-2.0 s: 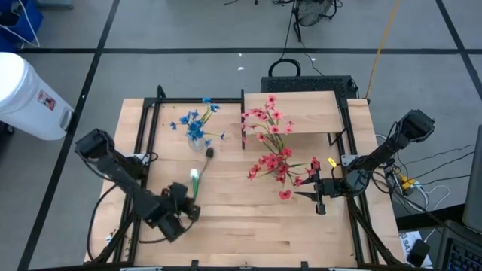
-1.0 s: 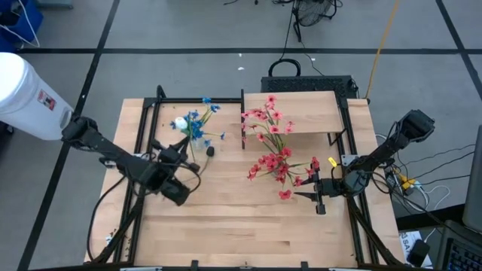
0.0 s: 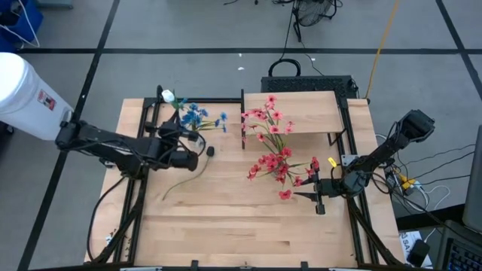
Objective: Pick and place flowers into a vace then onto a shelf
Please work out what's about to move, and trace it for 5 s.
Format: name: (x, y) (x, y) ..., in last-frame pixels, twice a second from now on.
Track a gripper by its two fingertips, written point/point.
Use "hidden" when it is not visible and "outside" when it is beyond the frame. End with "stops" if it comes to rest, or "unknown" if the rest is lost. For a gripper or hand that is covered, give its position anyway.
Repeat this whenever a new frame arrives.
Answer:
white tulip with green stem: (178, 110) (174, 107) (187, 112) (192, 118) (193, 122) (193, 126) (192, 128) (191, 131) (189, 133) stops
robot's left gripper: (178, 110)/(178, 110) (177, 107)/(177, 107) (188, 111)/(188, 112) (191, 117)/(196, 118) (188, 118)/(199, 121) (193, 128)/(203, 133) (204, 150)/(211, 157) (201, 159)/(208, 165) (202, 161)/(209, 168) (204, 162)/(209, 168) (209, 163)/(209, 163)

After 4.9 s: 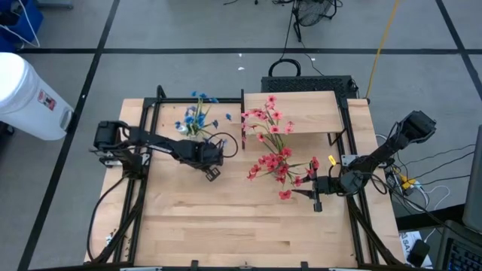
black flower with long stem: (197, 170) (197, 165) (197, 154) (191, 142) (192, 130) (201, 121) (204, 117) (202, 117) (202, 116) (205, 118) (209, 122)
robot's left gripper: (208, 163)/(208, 163) (213, 167)/(213, 167) (208, 150)/(208, 151) (191, 132)/(192, 132) (203, 130)/(203, 131) (212, 117)/(213, 118) (214, 114)/(214, 115) (210, 112)/(211, 113) (211, 113)/(212, 113) (210, 113)/(211, 113) (210, 115)/(212, 117)

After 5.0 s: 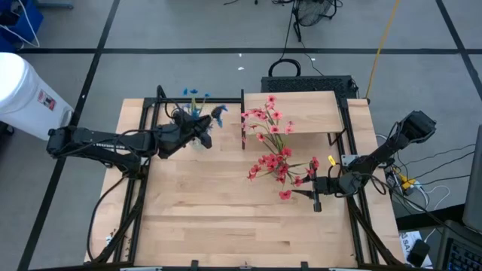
robot's left gripper: (210, 115)/(212, 117) (213, 114)/(214, 116) (218, 133)/(219, 136) (223, 161)/(223, 165) (232, 165)/(232, 169) (231, 163)/(232, 166) (233, 153)/(234, 156) (234, 143)/(235, 146) (235, 146)/(235, 149) (236, 147)/(236, 150) (236, 160)/(236, 163)
robot's right gripper: (291, 190)/(291, 184) (291, 190)/(291, 184) (291, 190)/(291, 184) (291, 190)/(291, 184) (291, 190)/(291, 184) (291, 190)/(291, 184) (293, 196)/(293, 190) (298, 203)/(296, 198) (299, 203)/(297, 198) (297, 196)/(297, 191) (293, 186)/(293, 180)

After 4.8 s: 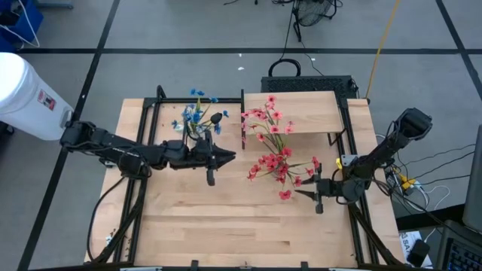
robot's left gripper: (236, 154)/(236, 157) (234, 164)/(234, 168) (212, 163)/(212, 166) stops
robot's right gripper: (294, 190)/(294, 184) (292, 184)/(293, 179) (298, 186)/(298, 181) (299, 188)/(299, 183) (291, 183)/(294, 169) (286, 176)/(292, 159) (283, 174)/(288, 158) (282, 172)/(287, 156) stops

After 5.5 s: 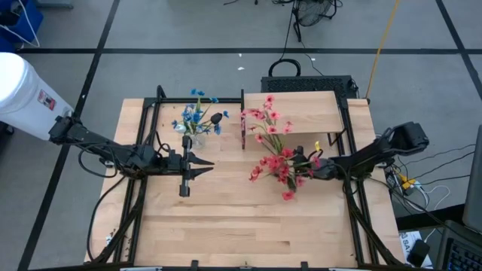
glass vase with pink and red flowers: (276, 149) (274, 152) (274, 153) (289, 142) (295, 126) (307, 107) (318, 88) (330, 69) (331, 70) stops
robot's right gripper: (272, 173)/(277, 157) (270, 170)/(273, 159) (270, 168)/(273, 160) (276, 157)/(279, 148) (283, 142)/(289, 133) (305, 112)/(314, 106) (315, 101)/(324, 97) (318, 96)/(327, 93) (316, 97)/(328, 93) (318, 97)/(329, 92) (318, 105)/(329, 100)

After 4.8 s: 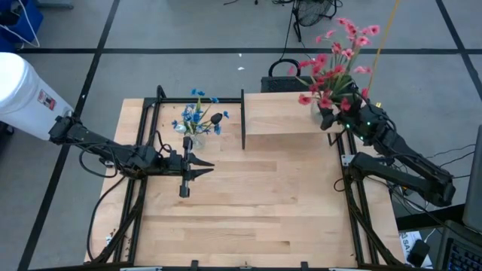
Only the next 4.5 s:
robot's right gripper: (318, 101)/(329, 95) (316, 113)/(325, 107) (319, 109)/(330, 103) (320, 110)/(332, 102) (318, 118)/(331, 107) (319, 131)/(327, 119) (307, 165)/(299, 151) (299, 178)/(291, 160) (263, 181)/(261, 162) (228, 172)/(228, 154)

